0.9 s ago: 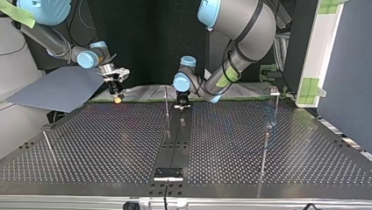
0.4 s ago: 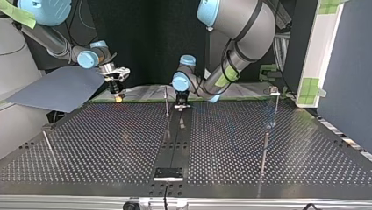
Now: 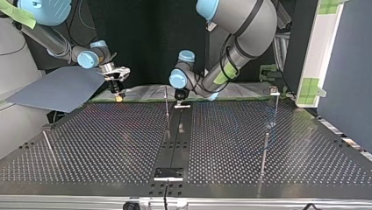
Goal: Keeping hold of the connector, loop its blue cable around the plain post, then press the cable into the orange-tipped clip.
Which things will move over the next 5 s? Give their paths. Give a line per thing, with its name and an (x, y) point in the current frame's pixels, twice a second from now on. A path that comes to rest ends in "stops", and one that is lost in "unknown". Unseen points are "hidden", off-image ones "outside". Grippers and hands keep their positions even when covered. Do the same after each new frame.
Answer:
robot's left gripper: (179, 102) (176, 92) (172, 87) (169, 88) (167, 86) (167, 86) (168, 87) (176, 90) (179, 89) stops

